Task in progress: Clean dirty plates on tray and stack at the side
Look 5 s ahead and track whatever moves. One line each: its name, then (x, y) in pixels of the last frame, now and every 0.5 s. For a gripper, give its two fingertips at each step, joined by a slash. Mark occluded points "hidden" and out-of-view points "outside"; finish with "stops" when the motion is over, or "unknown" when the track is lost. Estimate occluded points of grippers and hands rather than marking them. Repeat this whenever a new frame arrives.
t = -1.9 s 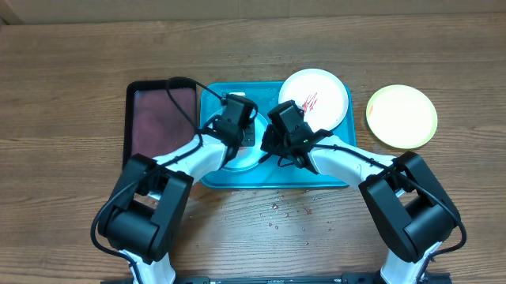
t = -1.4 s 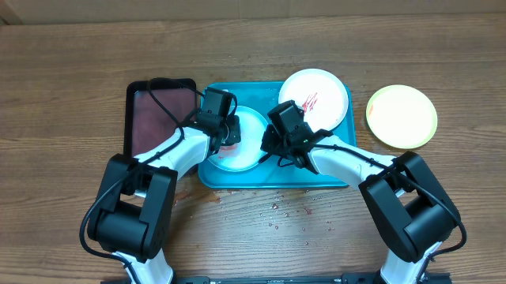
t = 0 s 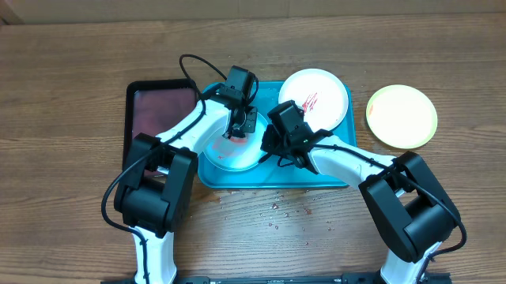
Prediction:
light blue plate: (236, 139) (236, 139) (236, 139) (236, 139) (236, 139) (236, 138) (236, 138) (235, 135) (234, 134) (235, 133) (245, 124)
green and pink sponge: (240, 131) (217, 139) (219, 141) (229, 141) (238, 142) (228, 143) (218, 145) (188, 135) (162, 136) (160, 145) (162, 144)
robot's left gripper: (238, 127)/(238, 127) (208, 138)/(208, 139) (226, 127)/(226, 127) (241, 128)/(242, 128) (245, 142)/(245, 142) (228, 140)/(228, 140) (218, 135)/(218, 135) (191, 123)/(191, 123) (147, 126)/(147, 126) (146, 140)/(170, 135) (128, 107)/(169, 97)
robot's right gripper: (271, 140)/(272, 140) (271, 140)/(271, 140) (271, 140)/(271, 140) (271, 140)/(271, 140) (271, 140)/(271, 140) (271, 140)/(271, 140) (271, 140)/(271, 140) (271, 139)/(271, 139) (271, 139)/(271, 139) (271, 139)/(271, 139) (283, 119)/(283, 119)

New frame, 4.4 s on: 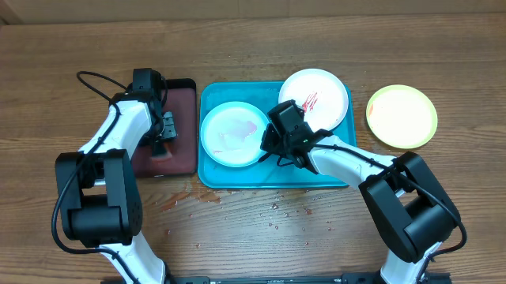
light blue plate: (234, 134) (239, 130) (270, 101) (269, 87) (267, 72) (253, 85) (242, 100) (240, 107) (240, 112) (241, 115) (242, 117)
robot's left gripper: (148, 139)/(165, 135) (135, 116)/(174, 107) (120, 113)/(166, 104) (128, 119)/(173, 111) (129, 118)/(174, 113) (130, 120)/(175, 116) (123, 131)/(168, 125) (143, 147)/(179, 141) (155, 150)/(185, 146) (160, 151)/(178, 149) (167, 152)/(168, 152)
robot's right gripper: (271, 139)/(271, 139) (279, 129)/(279, 129) (306, 101)/(306, 101) (295, 97)/(295, 97) (297, 87)/(297, 87) (296, 86)/(296, 86) (277, 108)/(277, 108) (275, 117)/(275, 117) (275, 118)/(275, 118) (281, 118)/(281, 118) (282, 119)/(282, 119)

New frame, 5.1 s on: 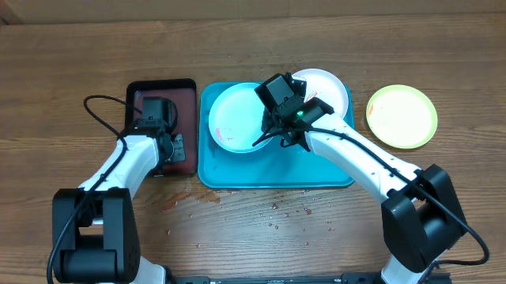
green and pink sponge: (162, 148) (160, 140) (191, 125) (226, 123) (226, 121) (227, 122) (228, 128) (229, 131) (229, 132) (234, 132) (233, 131)
robot's left gripper: (166, 154)/(166, 154) (157, 134)/(157, 134) (189, 133)/(189, 133) (226, 136)/(226, 136) (228, 131)/(228, 131) (229, 135)/(229, 135) (222, 131)/(222, 131) (218, 123)/(218, 123) (225, 124)/(225, 124) (235, 127)/(235, 127) (237, 127)/(237, 127)
robot's right gripper: (282, 120)/(282, 120) (279, 114)/(279, 114) (276, 118)/(276, 118) (275, 120)/(275, 120) (275, 123)/(275, 123) (275, 123)/(275, 123) (274, 125)/(274, 125) (274, 126)/(274, 126) (276, 126)/(276, 126) (280, 125)/(280, 125) (280, 125)/(280, 125)

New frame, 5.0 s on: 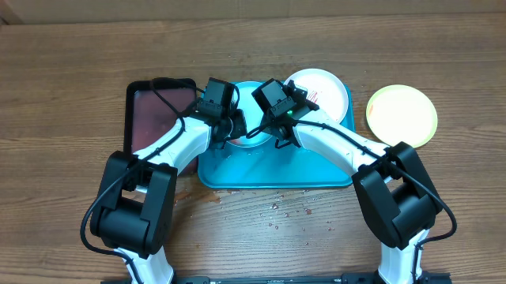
light blue plate: (247, 114) (244, 114) (244, 113) (244, 115) (244, 118) (239, 123) (239, 123) (238, 124) (238, 125) (242, 121) (265, 94)
green and pink sponge: (233, 131) (230, 131) (229, 130) (230, 130) (229, 132) (225, 136) (221, 126) (196, 131) (171, 136) (171, 144) (171, 143)
robot's left gripper: (237, 127)/(237, 127) (226, 125)/(226, 125) (227, 115)/(227, 115) (234, 118)/(234, 118) (247, 125)/(247, 125) (238, 131)/(238, 131) (217, 115)/(217, 115) (188, 99)/(188, 99) (158, 133)/(158, 133) (146, 144)/(177, 136) (130, 111)/(173, 98)
robot's right gripper: (280, 125)/(280, 125) (276, 126)/(276, 126) (276, 127)/(276, 127) (277, 127)/(277, 127) (278, 128)/(278, 128) (275, 131)/(275, 131) (274, 130)/(275, 130) (275, 131)/(275, 131) (275, 131)/(275, 131) (279, 134)/(279, 134) (300, 98)/(300, 98)

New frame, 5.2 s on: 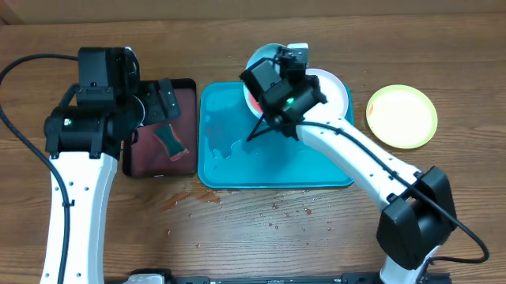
light blue plate: (274, 83) (259, 67) (263, 45) (255, 55) (250, 60) (248, 68) (254, 96) (306, 98) (358, 100) (410, 103) (407, 107)
robot's left gripper: (128, 110)/(171, 96) (132, 103)/(175, 91) (130, 90)/(175, 82) (129, 90)/(175, 82) (130, 90)/(175, 82) (130, 90)/(175, 82) (131, 96)/(176, 88) (134, 107)/(178, 99) (143, 104)/(187, 98) stops
robot's right gripper: (306, 85)/(306, 85) (288, 75)/(288, 75) (290, 58)/(290, 58) (281, 56)/(281, 56) (270, 55)/(270, 55) (270, 59)/(271, 59) (286, 89)/(286, 89) (345, 93)/(345, 93) (435, 116)/(435, 116) (444, 121)/(444, 122) (432, 118)/(448, 131)

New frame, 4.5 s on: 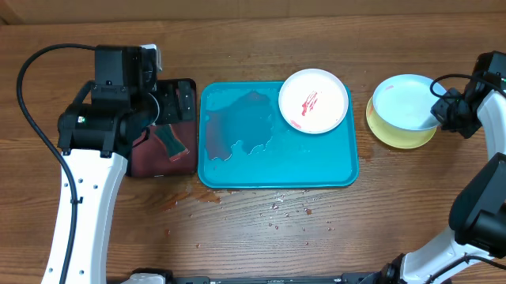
light blue plate: (410, 103) (407, 107) (404, 111) (402, 115) stops
white plate with red streaks: (314, 100) (314, 100) (314, 100) (314, 100) (306, 103) (297, 105) (279, 123) (273, 129) stops
robot's left gripper: (145, 102)/(189, 97) (145, 103)/(189, 97) (145, 103)/(189, 98) (145, 105)/(189, 100) (145, 106)/(189, 101) (145, 107)/(189, 101) (143, 107)/(188, 101) (145, 114)/(187, 109) (133, 134)/(172, 126) (141, 139)/(176, 134) (150, 119)/(181, 139)
robot's right gripper: (444, 121)/(444, 122) (432, 118)/(448, 131) (346, 91)/(370, 102) (312, 110)/(344, 128) (321, 117)/(334, 126) (325, 123)/(326, 123) (310, 139)/(310, 139) (299, 142)/(317, 146) (298, 129)/(324, 133) (301, 127)/(329, 132) (302, 130)/(330, 134)

